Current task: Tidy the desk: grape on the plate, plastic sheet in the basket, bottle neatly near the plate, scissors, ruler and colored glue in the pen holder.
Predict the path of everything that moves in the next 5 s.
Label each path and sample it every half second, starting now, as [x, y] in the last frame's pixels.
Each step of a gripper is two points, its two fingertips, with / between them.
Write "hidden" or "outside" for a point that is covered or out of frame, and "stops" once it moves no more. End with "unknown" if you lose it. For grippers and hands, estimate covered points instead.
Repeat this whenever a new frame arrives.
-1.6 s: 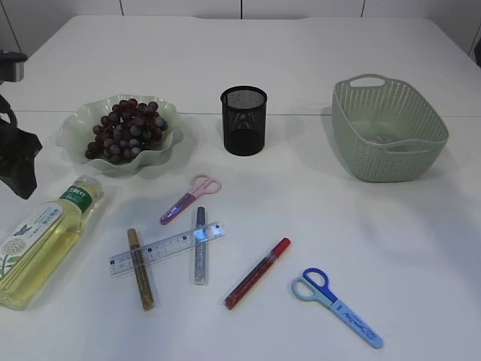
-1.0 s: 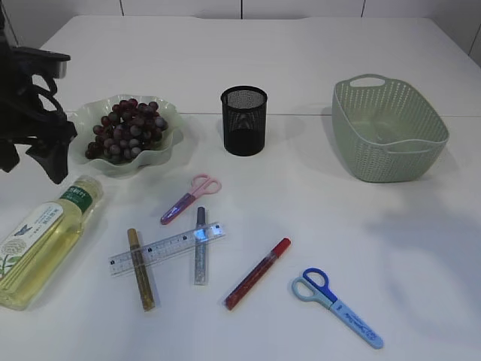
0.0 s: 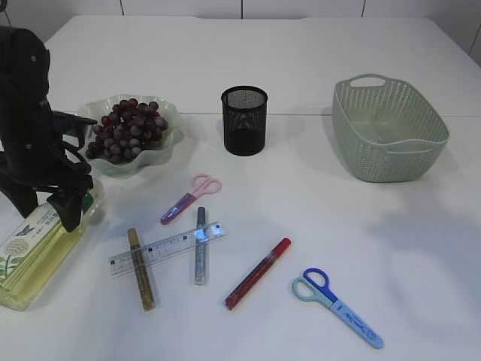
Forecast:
bottle of yellow tea: [44, 244] [44, 245] [45, 246] [45, 247] [29, 217] [12, 186] [1, 167] hidden hidden hidden [31, 123]
robot's left gripper: [32, 218]/[69, 228] [37, 236]/[74, 246] [40, 236]/[70, 245] [44, 241]/[75, 248] [41, 224]/[75, 228] [1, 219]/[41, 220] outside outside outside outside outside/[33, 99]

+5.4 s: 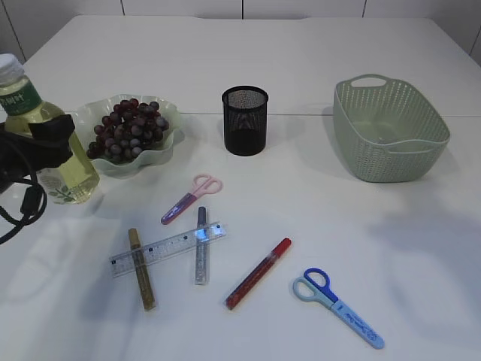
bottle of yellow tea: [50, 135] [65, 152] [69, 158] [71, 159] [77, 158] [75, 158] [71, 157] stops
robot's left gripper: [31, 122]/[65, 120] [52, 140]/[84, 138] [56, 147]/[87, 146] [59, 147]/[90, 147] [65, 145]/[97, 147] [65, 145]/[97, 148] [55, 145]/[91, 146] [53, 145]/[89, 146] [48, 115]/[93, 117] [33, 84]/[80, 85] [5, 57]/[55, 57]

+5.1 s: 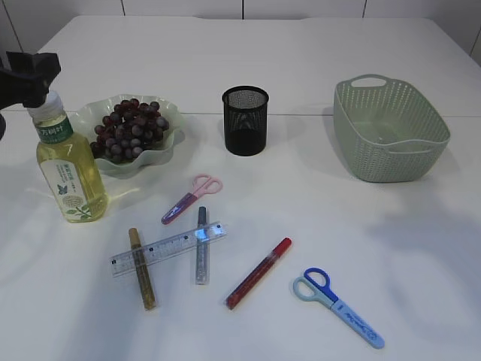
robot's left gripper: [3, 61]/[52, 61] outside/[22, 78] outside outside outside outside outside stops
robot's right gripper: outside outside outside [455, 142]/outside [387, 222]/[427, 208] [369, 246]/[403, 226] [341, 312]/[371, 289] [312, 300]/[338, 277] [319, 306]/[344, 282] [330, 323]/[355, 297] [324, 318]/[349, 293]

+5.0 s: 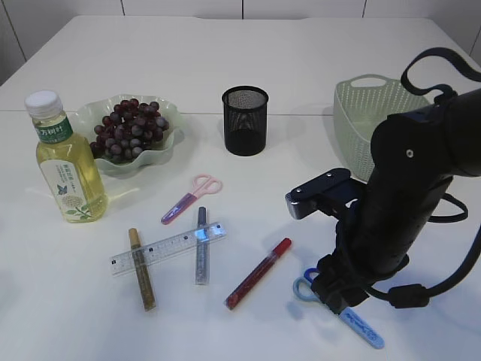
robot's right gripper: [324, 318]/[349, 293] [328, 327]/[353, 302] [322, 322]/[347, 298] [319, 325]/[344, 300] [318, 334]/[343, 309] [318, 337]/[342, 313] [318, 337]/[342, 313] [323, 343]/[347, 319] [327, 343]/[350, 317] [328, 342]/[351, 316] [336, 334]/[346, 323]

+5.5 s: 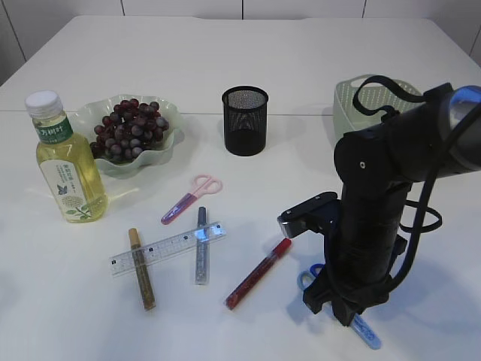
blue scissors: [340, 305] [340, 317] [340, 314] [338, 305] [337, 300] [327, 257] [313, 209] [282, 122] [256, 47] [245, 14] [244, 23]
robot's right gripper: [334, 333]/[345, 323] [336, 349]/[349, 341] [335, 348]/[349, 340] [327, 329]/[340, 321] [329, 326]/[342, 318] [317, 281]/[331, 274] [303, 230]/[316, 223] [267, 141]/[279, 135] [234, 53]/[247, 47] [225, 30]/[238, 24] [223, 34]/[235, 29]

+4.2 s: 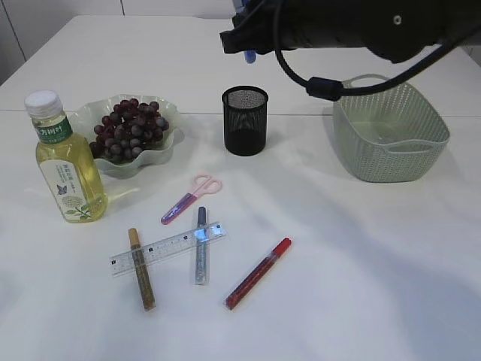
blue scissors: [243, 14] [247, 15] [239, 36] [240, 55] [243, 61] [246, 64] [248, 67] [249, 69] [249, 75] [247, 80] [246, 84]
robot's right gripper: [223, 27]/[237, 21] [228, 29]/[240, 24] [216, 43]/[228, 39] [219, 67]/[230, 61] [230, 71]/[240, 66] [229, 75]/[240, 71] [228, 71]/[239, 67] [229, 73]/[240, 69] [230, 83]/[240, 79] [225, 83]/[236, 80] [226, 90]/[238, 86]

